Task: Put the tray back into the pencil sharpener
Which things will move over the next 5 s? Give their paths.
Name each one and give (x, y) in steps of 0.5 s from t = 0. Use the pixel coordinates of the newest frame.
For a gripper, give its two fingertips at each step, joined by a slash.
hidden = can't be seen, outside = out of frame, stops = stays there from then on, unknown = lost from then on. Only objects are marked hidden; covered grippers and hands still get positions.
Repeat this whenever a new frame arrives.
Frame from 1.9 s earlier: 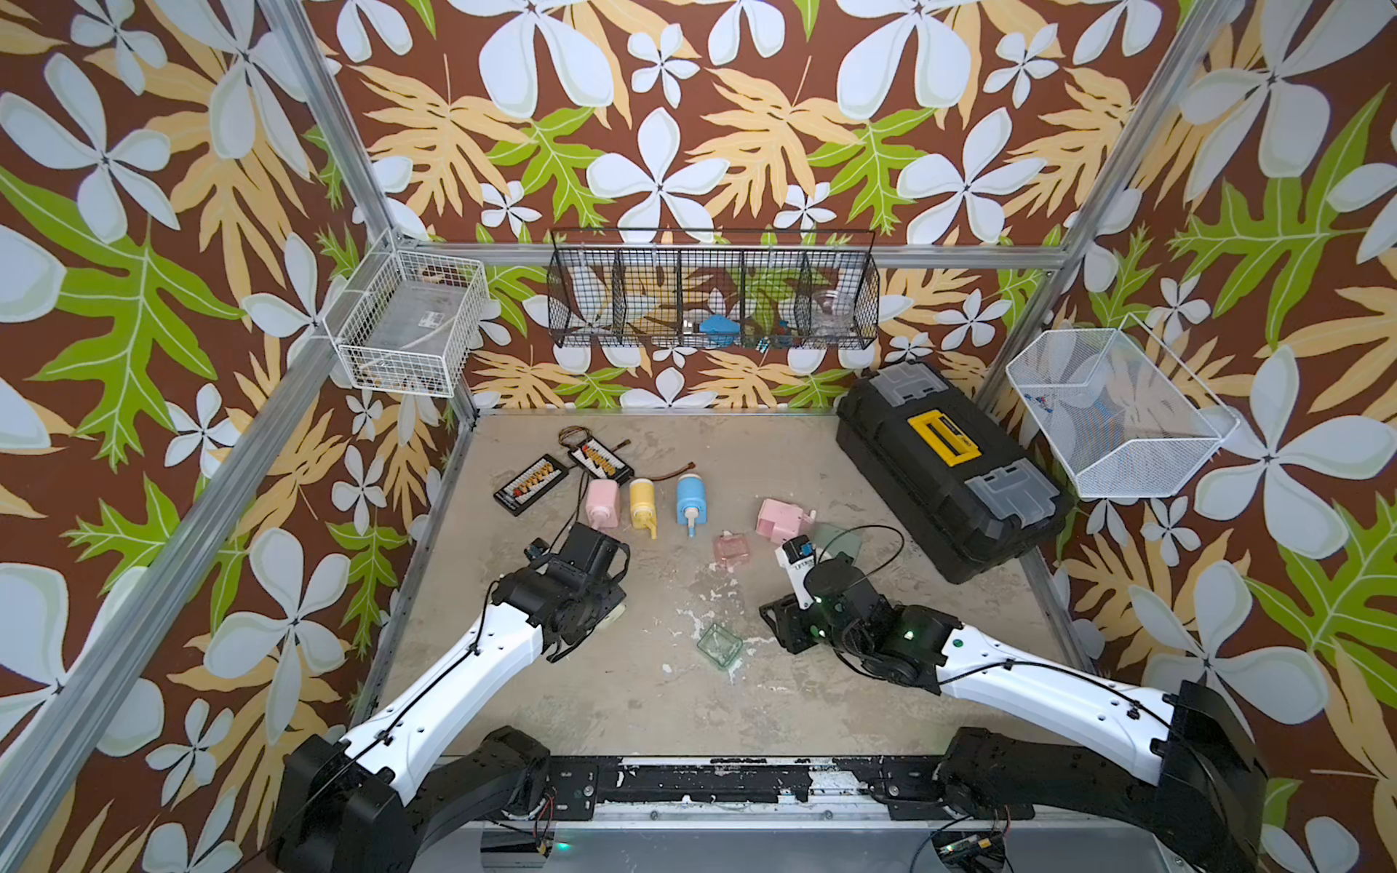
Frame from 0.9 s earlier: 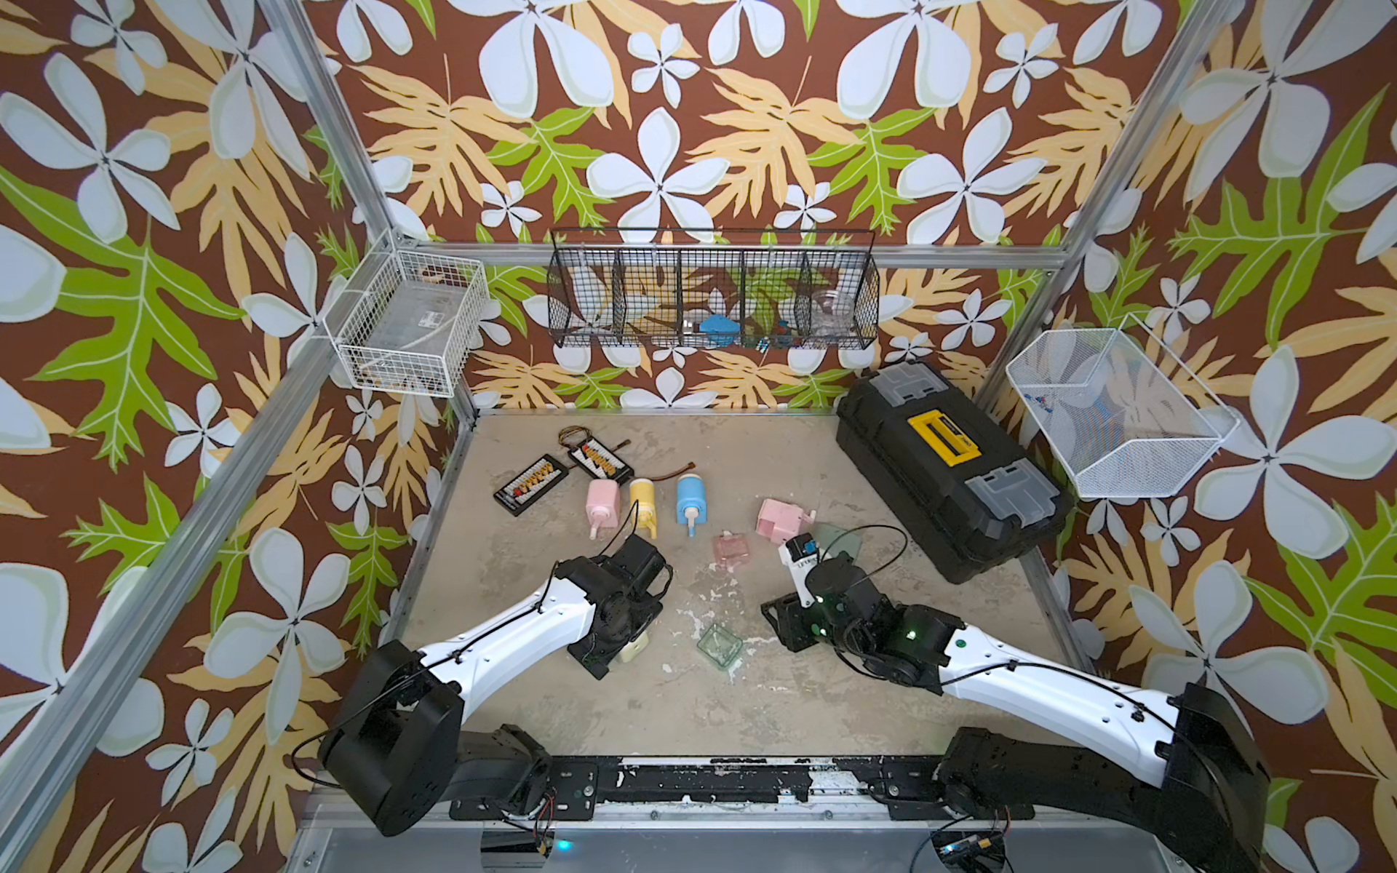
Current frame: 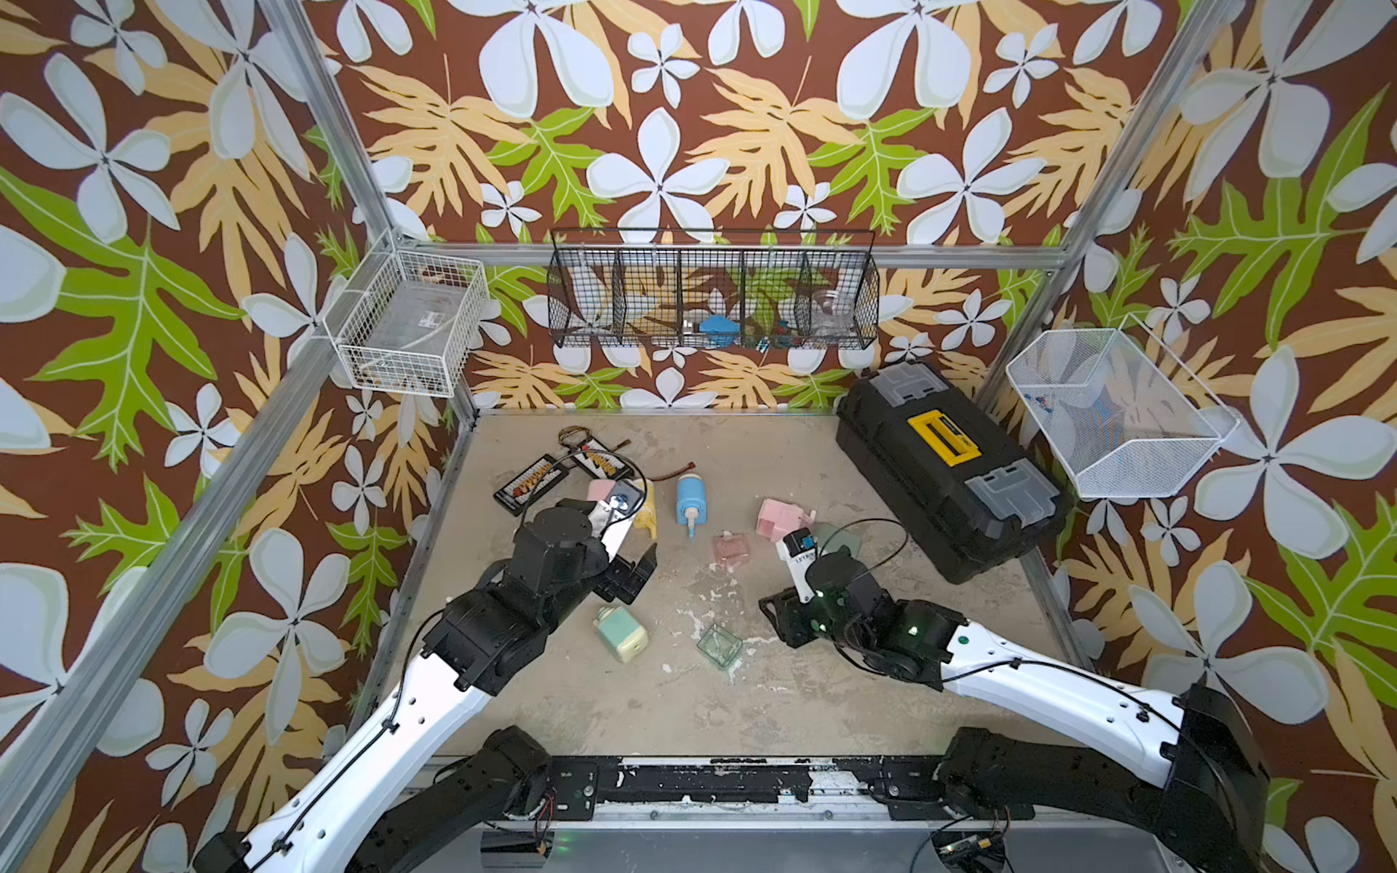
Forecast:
mint green pencil sharpener: (620, 633) (620, 633) (620, 633) (620, 633) (618, 637) (624, 641) (635, 648) stops
robot's left gripper: (597, 506)/(652, 546) (558, 510)/(607, 561) (490, 499)/(569, 503) (471, 509)/(549, 500) (468, 520)/(544, 508) (470, 521)/(544, 510) (481, 524)/(553, 513) (501, 521)/(572, 515) (543, 510)/(613, 529) (593, 553)/(635, 604) (600, 595)/(627, 653)
robot's right gripper: (761, 604)/(783, 595) (704, 624)/(732, 598) (611, 650)/(648, 604) (602, 655)/(635, 615) (607, 651)/(629, 624) (630, 648)/(645, 619) (652, 665)/(653, 631) (646, 672)/(643, 633) (670, 654)/(683, 608) (771, 616)/(804, 617) (744, 627)/(775, 638)

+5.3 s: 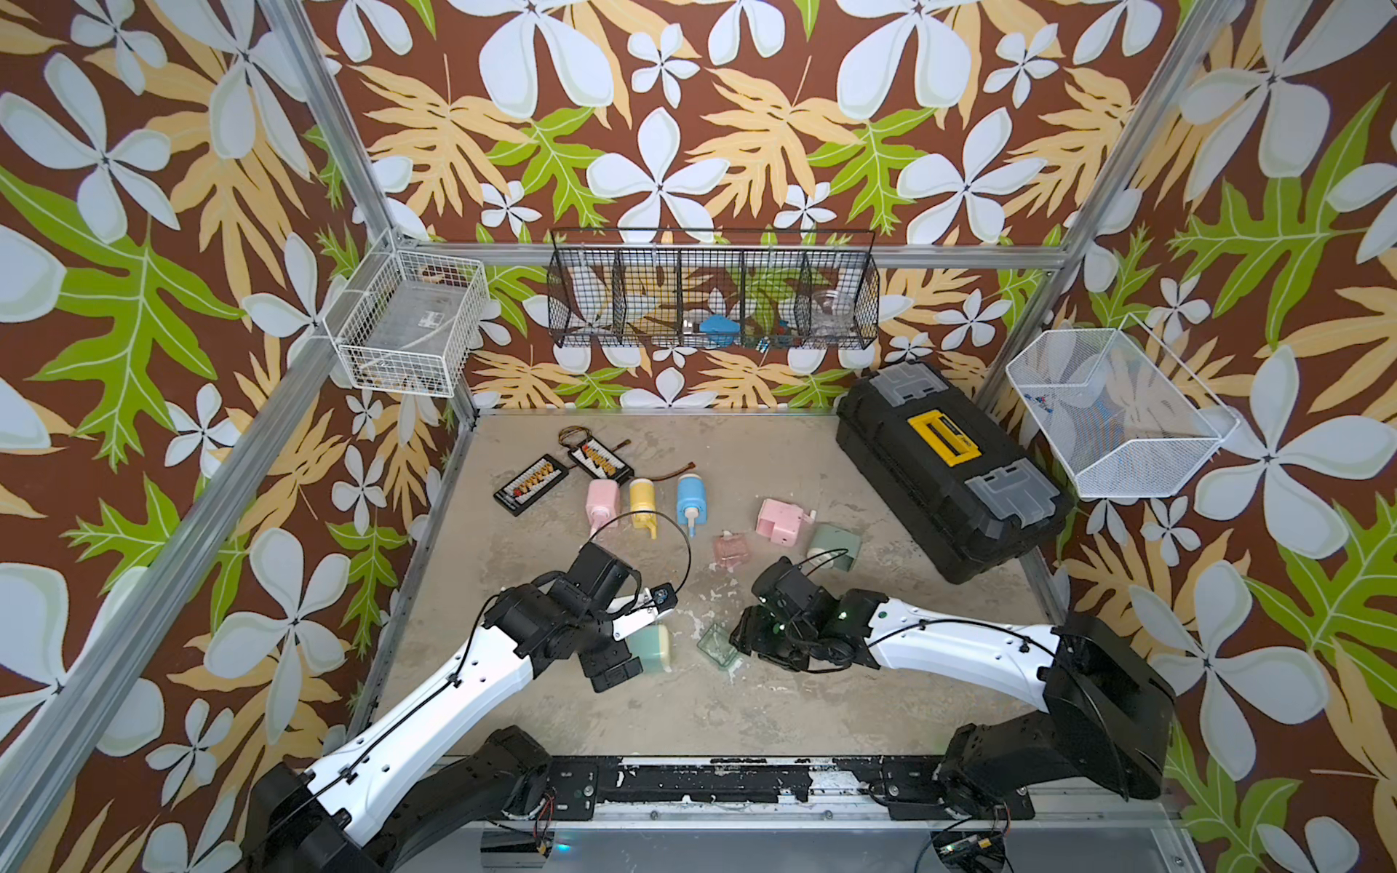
mint green pencil sharpener: (644, 648) (644, 648) (645, 648) (648, 648) (657, 643) (664, 642) (672, 643) (680, 644) stops
robot's left gripper: (612, 607)/(633, 666) (625, 615)/(640, 674) (637, 622)/(647, 673) (642, 636)/(649, 673) (652, 626)/(660, 659) (660, 627)/(666, 661) (671, 631)/(676, 666) (679, 630)/(683, 665) stops

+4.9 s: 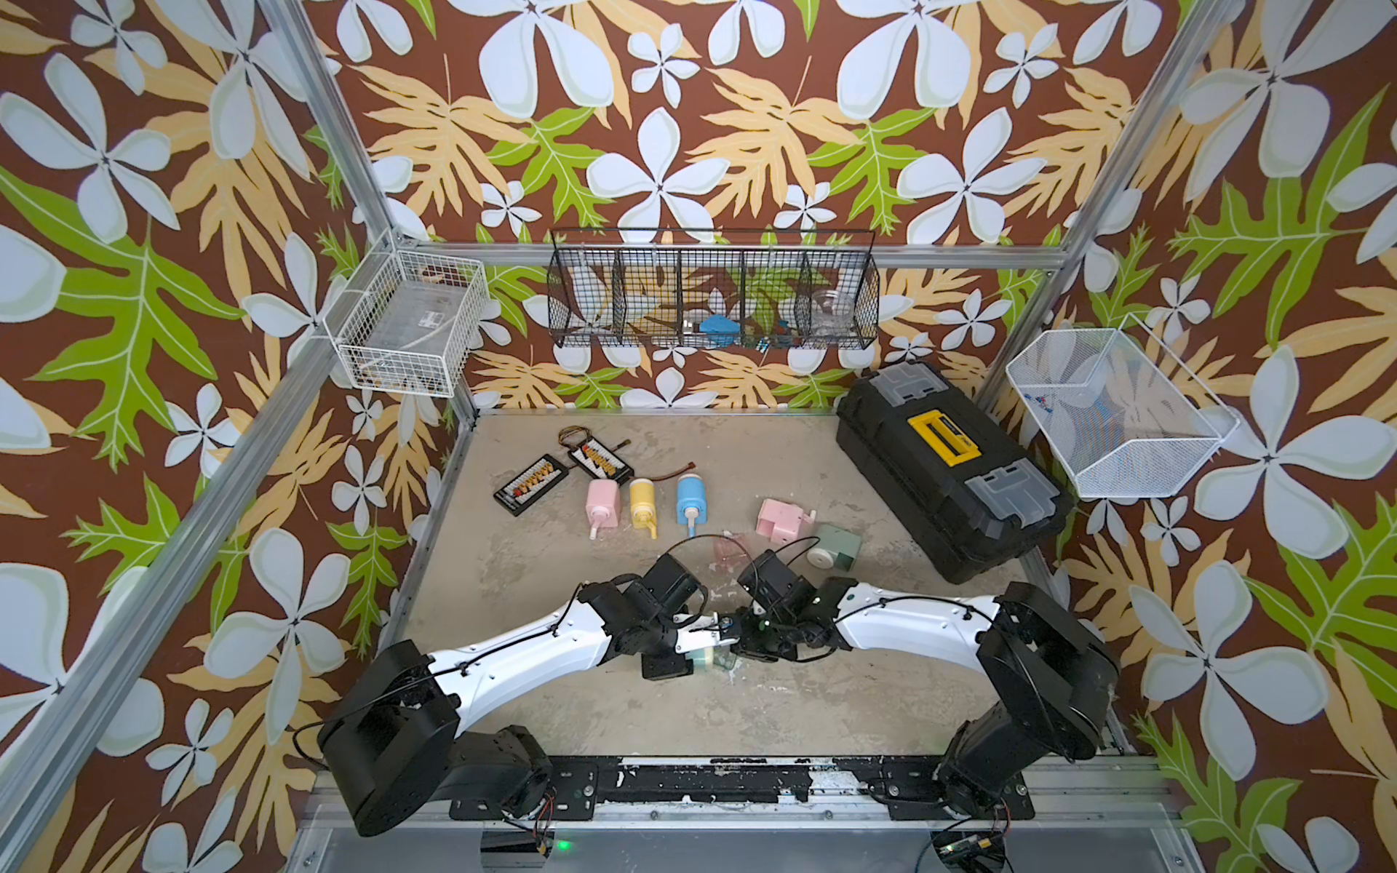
mint green pencil sharpener: (690, 646) (692, 645) (694, 644) (695, 644) (697, 644) (697, 642) (695, 639) (692, 635) hidden (572, 535) (568, 523)
robot's left gripper: (688, 636)/(690, 671) (688, 635)/(691, 670) (688, 633)/(691, 668) (691, 628)/(694, 662) (692, 630)/(695, 664) (693, 630)/(696, 665) (692, 630)/(696, 664) (687, 624)/(693, 658) (651, 559)/(677, 582) (567, 535)/(600, 539) (546, 507)/(577, 508)
robot's right gripper: (730, 649)/(736, 650) (733, 644)/(740, 645) (739, 642)/(749, 642) (734, 647)/(742, 647) (718, 639)/(728, 639) (745, 639)/(756, 641) (719, 649)/(728, 650) (736, 623)/(746, 624) (786, 595)/(798, 598) stops

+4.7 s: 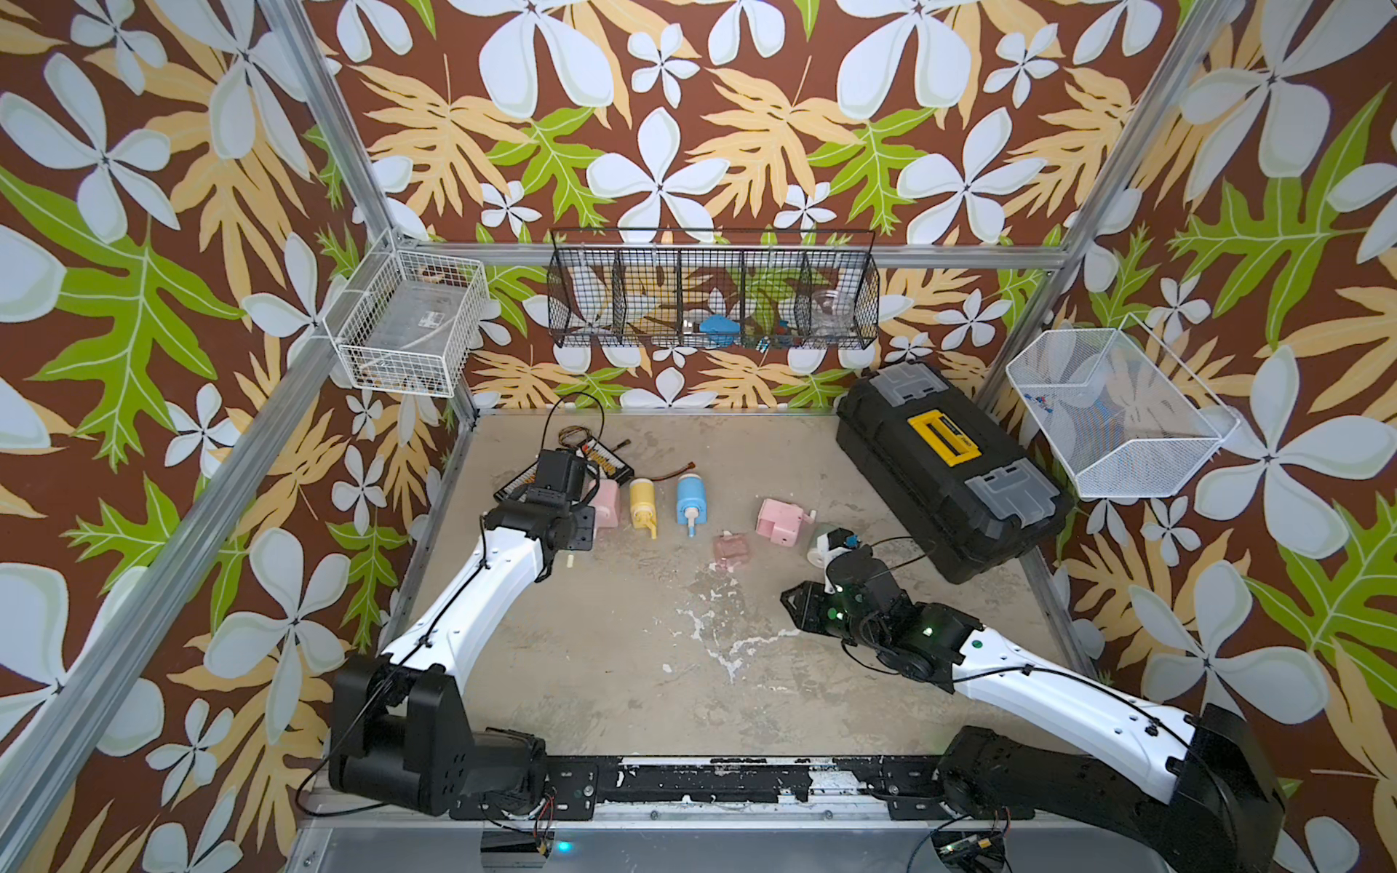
mint green pencil sharpener: (572, 535) (565, 515) (564, 511) (565, 513) (563, 512) (561, 507) (561, 506) hidden (561, 506) stops
robot's left gripper: (549, 524)/(582, 526) (545, 500)/(576, 502) (550, 502)/(579, 502) (551, 504)/(580, 504) (544, 504)/(581, 505) (517, 460)/(560, 459) (541, 472)/(576, 470) (629, 516)/(657, 522) (703, 558)/(723, 585) (718, 532)/(737, 576) (727, 523)/(743, 569)
robot's right gripper: (782, 596)/(794, 599) (782, 597)/(794, 599) (777, 588)/(789, 590) (777, 588)/(791, 590) (775, 589)/(791, 592) (775, 578)/(792, 581) (782, 558)/(803, 556) (784, 567)/(804, 565) (832, 575)/(852, 578) (847, 587)/(866, 593) (853, 571)/(872, 576)

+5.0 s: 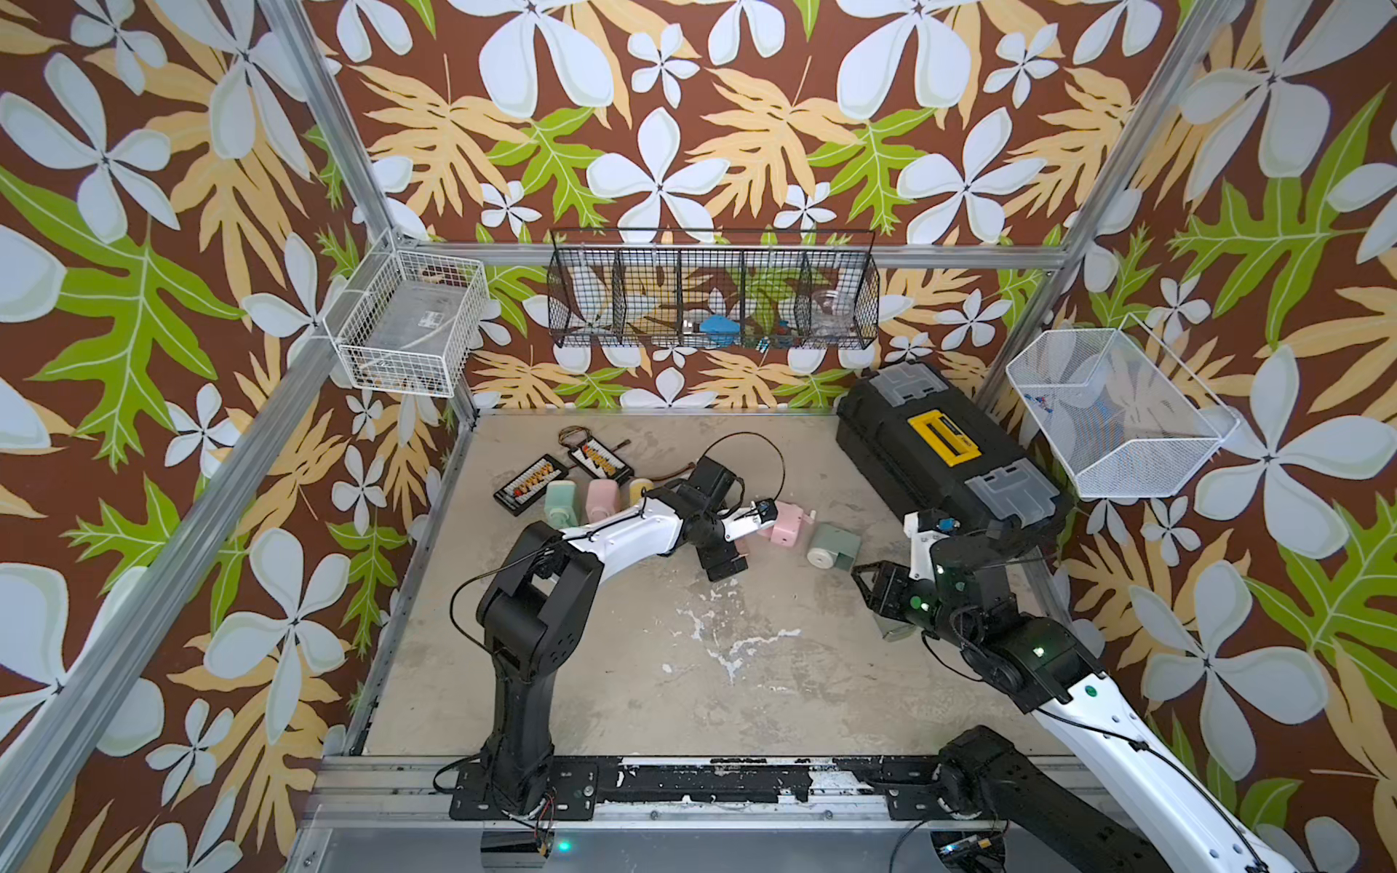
clear pink tray: hidden hidden hidden hidden hidden hidden (740, 541) (745, 540) (751, 540) (753, 543) (796, 574)
robot's left gripper: (727, 523)/(743, 569) (730, 526)/(744, 565) (731, 539)/(740, 567) (732, 540)/(740, 565) (727, 528)/(741, 553) (732, 537)/(749, 558) (740, 537)/(751, 562) (749, 535)/(758, 563) (752, 536)/(760, 566) (750, 531)/(764, 582) (690, 545)/(724, 595)
robot's right gripper: (853, 571)/(872, 576) (853, 568)/(872, 573) (853, 569)/(872, 574) (853, 572)/(872, 577) (842, 569)/(861, 574) (814, 560)/(832, 569) (782, 557)/(793, 576) (749, 556)/(755, 573) (746, 559)/(747, 568) (746, 565)/(746, 566) (814, 595)/(815, 596)

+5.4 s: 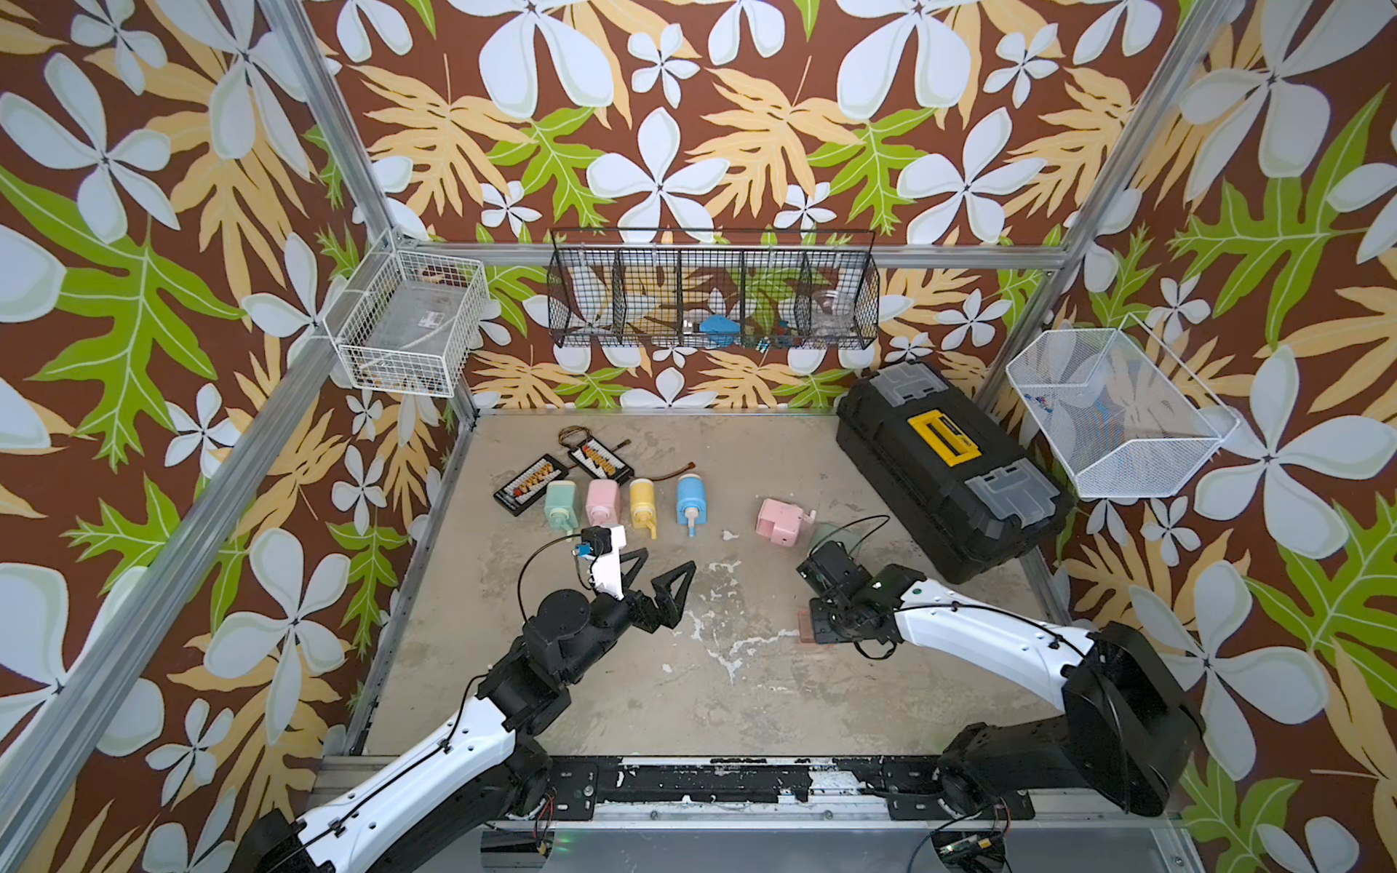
robot's left gripper: (647, 551)/(692, 564) (648, 548)/(695, 554) (695, 515)/(739, 535) (728, 520)/(756, 533) (743, 516)/(765, 526) (754, 511)/(767, 517) (761, 518)/(763, 519) (756, 515)/(758, 516) (745, 528)/(747, 528) (743, 534)/(744, 534) (707, 531)/(750, 531)
robot's right gripper: (833, 623)/(834, 623) (820, 631)/(833, 629) (846, 565)/(864, 568) (865, 559)/(883, 564) (864, 561)/(882, 565) (864, 561)/(882, 566) (866, 561)/(883, 566) (848, 556)/(874, 566) (778, 526)/(811, 552) (754, 524)/(773, 543) (757, 514)/(772, 528)

